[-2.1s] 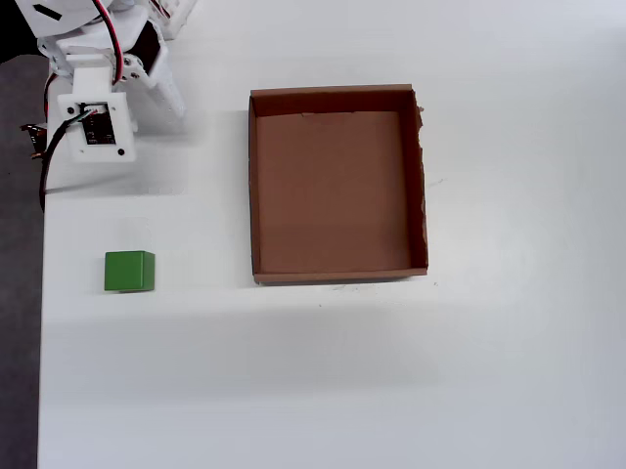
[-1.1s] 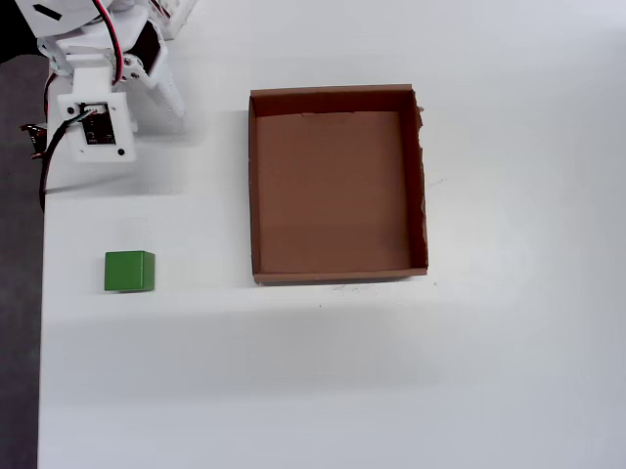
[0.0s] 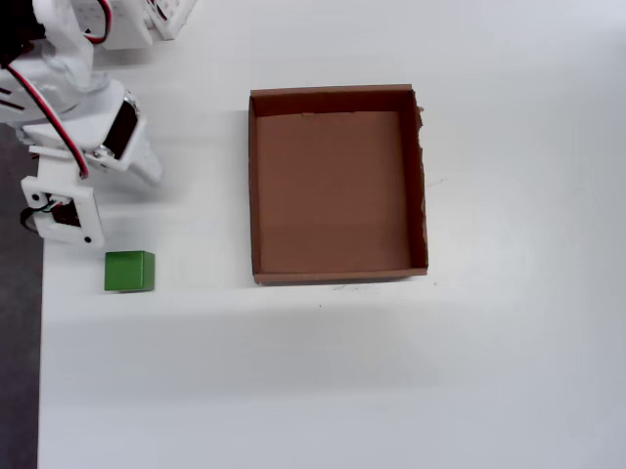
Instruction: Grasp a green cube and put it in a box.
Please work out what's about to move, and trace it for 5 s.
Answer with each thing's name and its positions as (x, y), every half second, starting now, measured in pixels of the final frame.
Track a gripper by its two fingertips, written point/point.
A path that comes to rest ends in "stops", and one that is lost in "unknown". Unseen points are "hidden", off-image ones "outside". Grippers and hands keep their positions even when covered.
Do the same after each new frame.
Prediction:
gripper: (118, 169)/(127, 173) (116, 214)/(139, 223) (99, 249)/(123, 256) (103, 277)/(127, 282) (110, 275)/(134, 279) (117, 268)/(134, 271) (119, 264)/(128, 265) (119, 266)/(125, 267) (119, 266)/(120, 266) (136, 265)/(136, 265) (215, 206)/(215, 206)

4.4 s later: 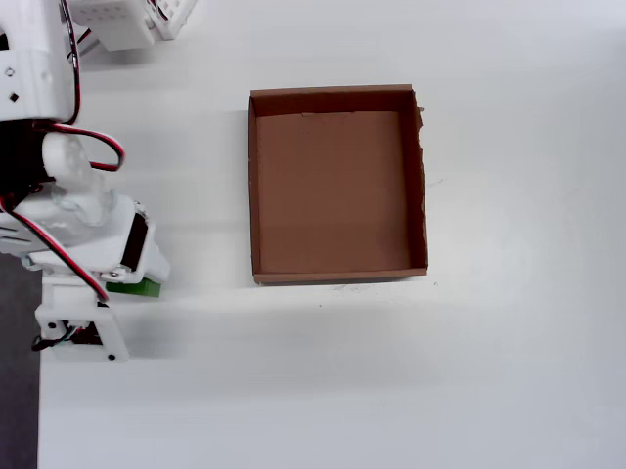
green cube: (136, 275) hidden hidden hidden hidden hidden hidden (341, 185) stops
gripper: (128, 269)/(128, 269) (195, 216)/(196, 216) (278, 185)/(278, 185) (304, 180)/(305, 180) (309, 184)/(309, 184) (313, 189)/(321, 187) (269, 198)/(280, 198) (109, 159)/(119, 164) (111, 106)/(119, 112) (120, 113)/(127, 119) (117, 115)/(124, 120)

